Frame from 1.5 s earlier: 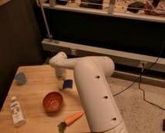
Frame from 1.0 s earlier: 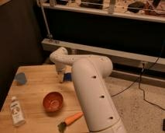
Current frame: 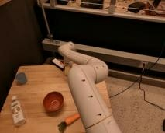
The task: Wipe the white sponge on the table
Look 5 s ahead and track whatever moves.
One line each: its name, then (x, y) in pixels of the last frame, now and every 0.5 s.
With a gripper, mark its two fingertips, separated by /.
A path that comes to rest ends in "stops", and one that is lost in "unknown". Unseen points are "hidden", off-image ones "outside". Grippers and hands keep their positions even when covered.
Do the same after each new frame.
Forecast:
blue and white sponge: hidden hidden hidden hidden hidden hidden (99, 80) (100, 83) (99, 87) (94, 93) (88, 93)
robot's right gripper: (70, 69)/(72, 66) (81, 67)/(83, 64) (91, 66)/(93, 63) (94, 70)/(96, 67) (95, 73)/(98, 70) (94, 76)/(97, 73) (96, 79)/(98, 76) (95, 83)/(98, 79) (92, 87)/(94, 83) (87, 92)/(89, 88) (79, 96)/(80, 91)

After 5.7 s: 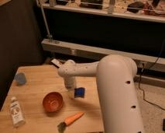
blue and white sponge: (79, 93) (72, 90) (67, 85) (67, 78) (70, 72) (75, 68) (82, 67) (88, 68) (94, 71) (96, 76) (96, 80)
robot's right gripper: (70, 96)/(70, 92) (64, 93)/(65, 89) (59, 84)/(60, 79) (61, 78)/(62, 74) (66, 71)/(67, 67) (71, 68)/(73, 65) (79, 66)/(81, 63) (85, 67)/(88, 64) (92, 70)/(95, 68) (92, 75)/(95, 72) (91, 79)/(94, 76)

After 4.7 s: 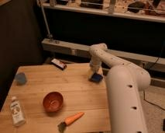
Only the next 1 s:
blue and white sponge: (96, 78) (96, 81) (96, 84)
robot's right gripper: (91, 76)/(94, 74) (91, 80)/(94, 78) (90, 82)/(93, 79)

